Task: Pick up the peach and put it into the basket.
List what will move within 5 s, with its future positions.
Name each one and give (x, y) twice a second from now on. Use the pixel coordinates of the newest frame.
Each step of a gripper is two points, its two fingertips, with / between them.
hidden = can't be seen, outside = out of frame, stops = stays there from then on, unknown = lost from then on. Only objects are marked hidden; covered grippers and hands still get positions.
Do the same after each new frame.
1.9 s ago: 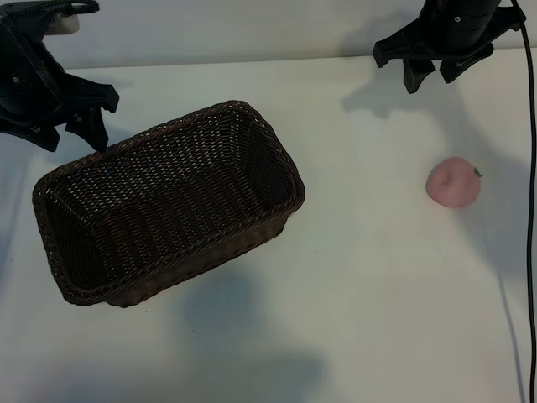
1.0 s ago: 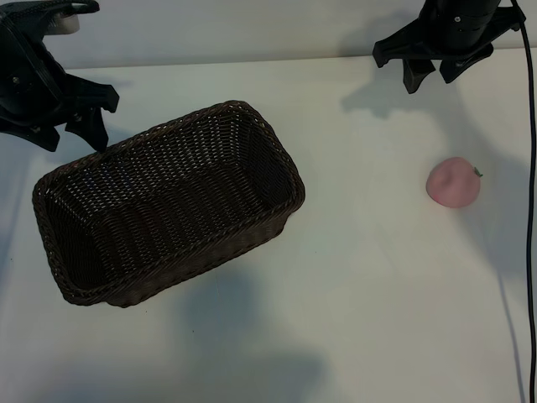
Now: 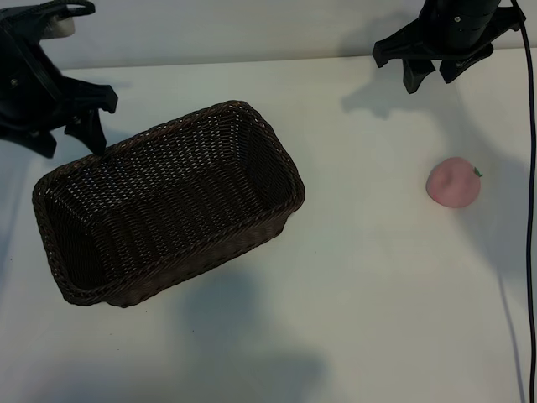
dark brown wicker basket: (169, 203) (169, 203) (169, 203) (173, 202) (187, 200) (193, 193) (211, 168) (230, 142) (253, 142) (269, 165) (273, 165)
robot's left gripper: (53, 149)/(97, 148) outside/(50, 202) (7, 247)/(56, 231) (67, 255)/(108, 240) (82, 256)/(107, 247) (91, 239)/(103, 234) (104, 208)/(116, 204) (113, 144)/(125, 141) (169, 152)/(179, 149) (183, 176)/(192, 174) (180, 175)/(201, 171)

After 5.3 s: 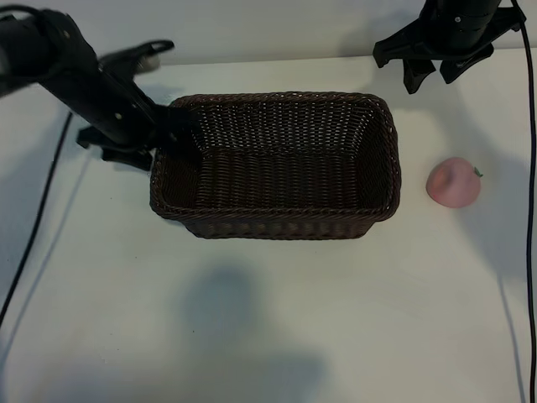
pink peach: (454, 182) (454, 182) (454, 182) (455, 182) (456, 182) (458, 182) (468, 158) (445, 113) (384, 110) (330, 155) (312, 176)
robot's left gripper: (157, 166)/(197, 160) (97, 123)/(142, 123) (76, 113)/(122, 114) (76, 116)/(120, 118) (75, 116)/(119, 117) (75, 116)/(119, 117) (75, 116)/(120, 117) (75, 116)/(120, 117) (79, 116)/(123, 117) stops
robot's right gripper: (411, 87)/(443, 77) (411, 87)/(443, 77) (411, 87)/(443, 77) (413, 85)/(446, 78) (438, 134)/(472, 128) (435, 172)/(467, 166) (465, 168)/(468, 168) (460, 79)/(464, 78) (355, 92)/(358, 91) (307, 149)/(310, 147) (299, 155)/(333, 140)

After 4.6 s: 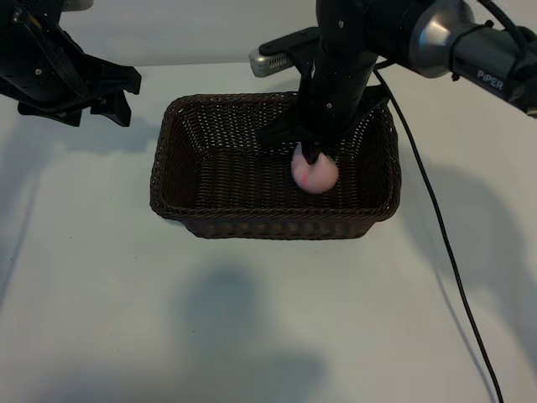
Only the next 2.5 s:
pink peach: (315, 168) (311, 179) stops
robot's right gripper: (306, 157)/(312, 155) (303, 142)/(339, 125) (352, 79)/(386, 69) (404, 60)/(439, 53) (395, 61)/(430, 56) (403, 60)/(438, 54)

